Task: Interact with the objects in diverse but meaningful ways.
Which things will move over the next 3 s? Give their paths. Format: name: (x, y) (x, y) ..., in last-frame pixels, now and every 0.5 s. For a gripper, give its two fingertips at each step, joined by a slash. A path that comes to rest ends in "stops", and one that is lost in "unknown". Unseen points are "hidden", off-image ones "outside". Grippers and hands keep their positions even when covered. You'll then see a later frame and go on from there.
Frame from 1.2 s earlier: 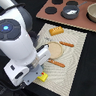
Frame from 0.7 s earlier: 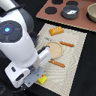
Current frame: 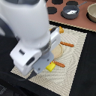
yellow butter box: (48, 65) (60, 47) (64, 41) hidden (54, 47) (54, 48) (54, 49)
gripper: (40, 63)/(46, 57) (52, 46)/(56, 41) (58, 40)/(61, 36) (57, 43)/(58, 38) (55, 45)/(55, 40) (55, 48)/(55, 38) (60, 43)/(60, 31)

